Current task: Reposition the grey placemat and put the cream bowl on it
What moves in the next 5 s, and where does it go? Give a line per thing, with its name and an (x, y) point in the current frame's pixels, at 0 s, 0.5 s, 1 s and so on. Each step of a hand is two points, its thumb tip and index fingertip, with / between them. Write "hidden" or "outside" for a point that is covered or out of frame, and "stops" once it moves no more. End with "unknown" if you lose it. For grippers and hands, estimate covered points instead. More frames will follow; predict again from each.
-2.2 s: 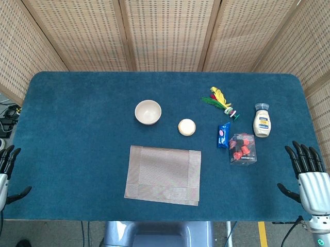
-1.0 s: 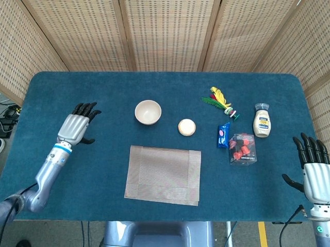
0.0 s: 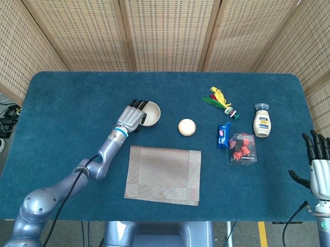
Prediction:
cream bowl: (147, 113) (136, 106) (94, 109) (53, 128) (53, 133) stops
left robot hand: (140, 125)/(144, 119) (130, 119)/(133, 113) (89, 124)/(90, 119) (50, 145)/(51, 135) (59, 150)/(60, 125) (93, 166)/(97, 148) (115, 186)/(122, 179) (122, 195)/(129, 190) (126, 195)/(132, 191) (128, 195)/(133, 191) (131, 194)/(133, 192)
right robot hand: (289, 171)/(303, 134) (288, 172)/(301, 135) (284, 175)/(296, 138) (281, 177)/(292, 139) (280, 177)/(291, 139) (282, 176)/(293, 139) (283, 175)/(295, 138) (285, 175)/(298, 137) stops

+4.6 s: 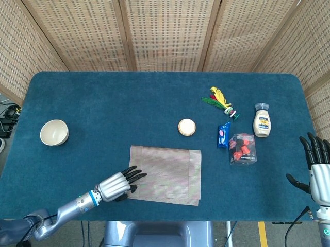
grey placemat: (163, 175) (164, 175) (164, 175) (163, 167) (150, 153) (143, 150) (138, 151) stops
left robot hand: (128, 195)/(133, 191) (132, 193)/(134, 192) (136, 183)/(138, 181) (133, 135)/(136, 132) (108, 114)/(109, 110) (85, 123)/(82, 104) (62, 141)/(54, 105) (34, 168)/(21, 130) stops
right robot hand: (287, 174)/(300, 137) (287, 174)/(300, 137) (286, 175)/(299, 137) (286, 175)/(299, 137) (286, 175)/(299, 137) (276, 175)/(282, 139) (257, 177)/(254, 142) (212, 178)/(195, 152) (193, 179)/(173, 158) (188, 179)/(168, 161) (185, 174)/(164, 157)

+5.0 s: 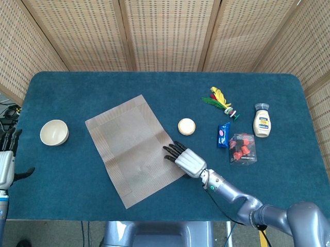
grey placemat: (136, 150) (135, 149) (133, 149) (133, 150) (141, 160) (161, 170) (165, 164) (181, 157) (193, 154) stops
small round tin: (187, 127) (187, 127) (187, 127) (187, 127) (187, 127) (187, 127) (187, 126) (187, 119) (188, 114) stops
left robot hand: (35, 168)/(22, 130) (35, 169)/(23, 130) (35, 168)/(23, 130) (35, 168)/(23, 130) (37, 170)/(24, 131) (38, 171)/(25, 132) (36, 170)/(25, 131) (37, 169)/(26, 131) (41, 169)/(32, 131) (71, 167)/(75, 135) (107, 168)/(121, 145)
right robot hand: (185, 174)/(164, 157) (181, 172)/(163, 157) (178, 169)/(166, 159) (176, 171)/(171, 166) (183, 188)/(178, 184) (207, 186)/(202, 182) (206, 159)/(201, 155) (214, 138)/(208, 134) (226, 130)/(216, 119) (255, 154)/(247, 125) (269, 170)/(272, 133)

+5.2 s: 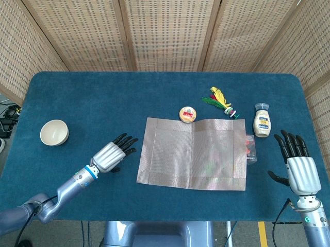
grey placemat: (193, 154) (193, 154) (193, 154) (196, 153) (199, 153) (200, 153) (190, 156) (165, 165) (158, 169) stops
left robot hand: (120, 169)/(136, 150) (135, 169)/(151, 156) (141, 167)/(158, 154) (146, 166)/(161, 154) (148, 165)/(154, 161) (148, 166)/(151, 164) (138, 169)/(140, 166) (112, 181)/(114, 178) (105, 188)/(107, 186) (88, 190)/(103, 159) (51, 165)/(50, 132)
right robot hand: (268, 171)/(275, 135) (269, 170)/(276, 133) (267, 171)/(274, 135) (267, 172)/(273, 135) (267, 172)/(274, 135) (267, 173)/(273, 136) (266, 175)/(273, 138) (263, 178)/(268, 140) (261, 179)/(267, 142) (260, 179)/(264, 143) (259, 181)/(261, 145)

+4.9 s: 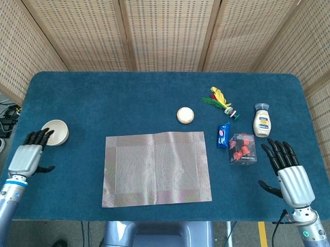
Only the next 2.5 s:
cream bowl: (54, 132) (54, 132) (54, 131) (65, 128) (116, 142) (152, 160)
left robot hand: (54, 167)/(53, 131) (41, 156)/(40, 137) (47, 149)/(47, 139) (61, 143)/(62, 139) (106, 155)/(108, 151) (140, 171)/(143, 167)
right robot hand: (259, 181)/(261, 145) (258, 181)/(260, 145) (259, 180)/(262, 144) (261, 179)/(265, 143) (264, 178)/(269, 141) (267, 176)/(275, 139)

